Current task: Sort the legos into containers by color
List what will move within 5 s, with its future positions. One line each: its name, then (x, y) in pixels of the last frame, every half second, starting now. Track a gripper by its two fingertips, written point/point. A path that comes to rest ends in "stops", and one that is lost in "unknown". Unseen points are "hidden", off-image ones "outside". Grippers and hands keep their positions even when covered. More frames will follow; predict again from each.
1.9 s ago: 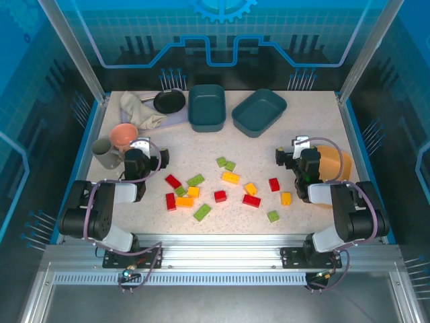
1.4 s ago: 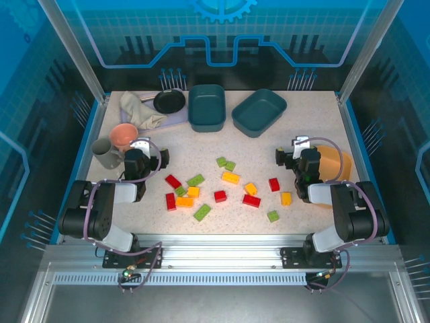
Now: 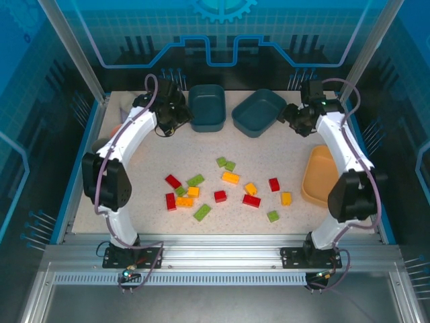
dark teal bin: (207, 108) (207, 108) (207, 108) (205, 109) (212, 117) (207, 130) (202, 143) (202, 135) stops
dark teal bin: (259, 113) (259, 113) (256, 110) (256, 113) (257, 118) (251, 131) (245, 143) (243, 133) stops
small green brick: (221, 162) (221, 162) (221, 162) (221, 162) (221, 162) (221, 170) (221, 177) stops
robot's left gripper: (174, 129)/(188, 120) (178, 125)/(190, 118) (181, 125)/(193, 119) (187, 126)/(191, 124) (192, 131)/(193, 131) (189, 154)/(190, 154) (183, 162)/(184, 162) (182, 152)/(183, 152) (180, 155)/(185, 153) (186, 143)/(200, 138) (197, 158)/(211, 153)
robot's right gripper: (281, 120)/(295, 129) (263, 117)/(274, 125) (262, 121)/(269, 126) (267, 125)/(269, 126) (273, 128)/(274, 128) (271, 141)/(272, 141) (264, 151)/(265, 151) (260, 140)/(261, 140) (258, 141)/(267, 142) (308, 143)/(321, 149) (305, 161)/(310, 163)

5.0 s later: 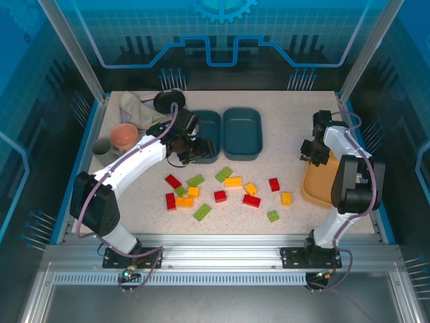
orange bin: (327, 176) (304, 149) (288, 139) (288, 139) (288, 139) (285, 138) stops
small red brick: (274, 184) (274, 184) (274, 184) (274, 184) (274, 184) (275, 182) (277, 173) (278, 160) (280, 148) (281, 143) (281, 143)
robot's left gripper: (197, 158)/(211, 153) (195, 155)/(210, 150) (191, 158)/(205, 152) (191, 168)/(206, 161) (198, 181)/(211, 173) (199, 180)/(212, 172) (200, 178)/(213, 170) (208, 162)/(222, 154) (198, 165)/(212, 156) (160, 187)/(173, 175) (165, 187)/(177, 176)
robot's right gripper: (305, 161)/(309, 163) (284, 137)/(285, 138) (266, 131)/(272, 131) (269, 145)/(284, 146) (267, 181)/(282, 180) (270, 183)/(277, 183) (275, 163)/(281, 163) (279, 142)/(285, 143) (276, 131)/(290, 133) (233, 172)/(246, 167) (221, 184)/(234, 178)

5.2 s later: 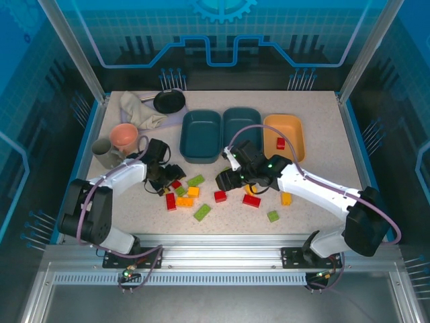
small green brick: (180, 191) (181, 191) (182, 180) (183, 166) (187, 156) (193, 148) (199, 140) stops
small yellow brick: (286, 199) (286, 199) (286, 199) (286, 199) (286, 199) (286, 199) (286, 199) (286, 199) (286, 199) (285, 196) (273, 177)
robot's left gripper: (169, 189)/(182, 179) (175, 193)/(184, 187) (176, 195)/(185, 191) (176, 183)/(182, 180) (190, 141)/(196, 138) (196, 140)/(204, 136) (194, 133)/(208, 126) (189, 169)/(205, 159) (201, 179)/(217, 171) (214, 182)/(230, 175) (210, 168)/(226, 159)
robot's right gripper: (220, 182)/(233, 176) (220, 179)/(233, 174) (220, 179)/(233, 174) (221, 174)/(234, 169) (230, 145)/(243, 146) (239, 151)/(253, 154) (253, 169)/(269, 169) (245, 190)/(260, 186) (278, 190)/(294, 193) (280, 201)/(293, 203) (268, 174)/(275, 175)

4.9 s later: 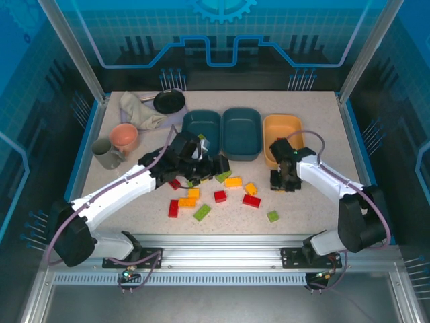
small yellow brick: (281, 186) (239, 137) stops
long red brick: (251, 201) (251, 201) (251, 201) (251, 201) (251, 201) (251, 201) hidden hidden (279, 151) (277, 154) (276, 155)
robot's left gripper: (212, 176)/(229, 169) (191, 146)/(206, 133) (186, 150)/(201, 138) (169, 163)/(185, 150) (180, 190)/(196, 180) (185, 196)/(201, 187) (185, 196)/(200, 186) (187, 190)/(202, 180) (206, 165)/(221, 155) (212, 166)/(228, 157) (201, 172)/(218, 164)
robot's right gripper: (277, 188)/(284, 188) (236, 139)/(243, 140) (234, 139)/(247, 140) (238, 131)/(251, 130) (244, 196)/(266, 193) (241, 198)/(264, 204) (245, 201)/(262, 206) (246, 190)/(261, 193) (273, 151)/(287, 155) (269, 154)/(286, 158) (272, 134)/(290, 138)

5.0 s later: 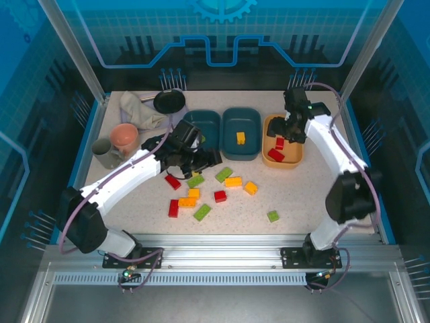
long green brick: (196, 180) (196, 180) (196, 180) (196, 180) (198, 181) (193, 175) (195, 144) (199, 147) stops
robot's left gripper: (202, 172)/(219, 163) (184, 186)/(204, 176) (184, 188)/(203, 178) (185, 185)/(203, 177) (189, 184)/(203, 178) (185, 178)/(200, 171) (187, 146)/(201, 140) (191, 147)/(209, 142) (189, 146)/(208, 138) (184, 177)/(201, 168) (183, 178)/(200, 169)
robot's right gripper: (272, 134)/(291, 138) (231, 186)/(253, 180) (228, 184)/(250, 177) (227, 183)/(248, 177) (227, 183)/(248, 177) (228, 182)/(249, 177) (223, 157)/(244, 157) (223, 153)/(243, 156) (246, 175)/(264, 183) (248, 178)/(262, 188) (248, 184)/(257, 191)

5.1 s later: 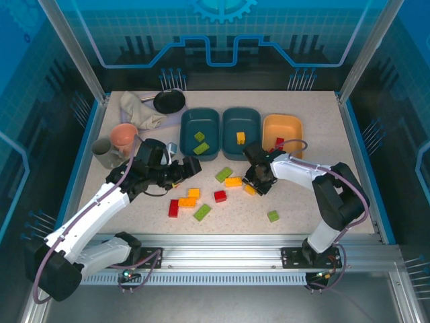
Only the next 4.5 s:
small yellow brick: (251, 188) (245, 149) (241, 145) (243, 149) stops
long red brick: (171, 180) (171, 180) (171, 180) (171, 180) hidden (171, 180) (171, 180) (222, 165) (286, 146) (285, 147)
robot's left gripper: (184, 178)/(200, 169) (190, 165)/(206, 154) (191, 155)/(207, 144) (179, 161)/(197, 149) (139, 192)/(158, 177) (126, 213)/(144, 197) (124, 216)/(142, 200) (150, 196)/(166, 183) (205, 165)/(223, 156) (215, 159)/(232, 151)
robot's right gripper: (249, 184)/(256, 190) (243, 145)/(252, 149) (237, 147)/(249, 150) (235, 132)/(252, 135) (176, 175)/(191, 164) (164, 186)/(178, 173) (173, 183)/(179, 178) (193, 159)/(199, 155) (287, 144)/(294, 146) (285, 148)/(292, 149)

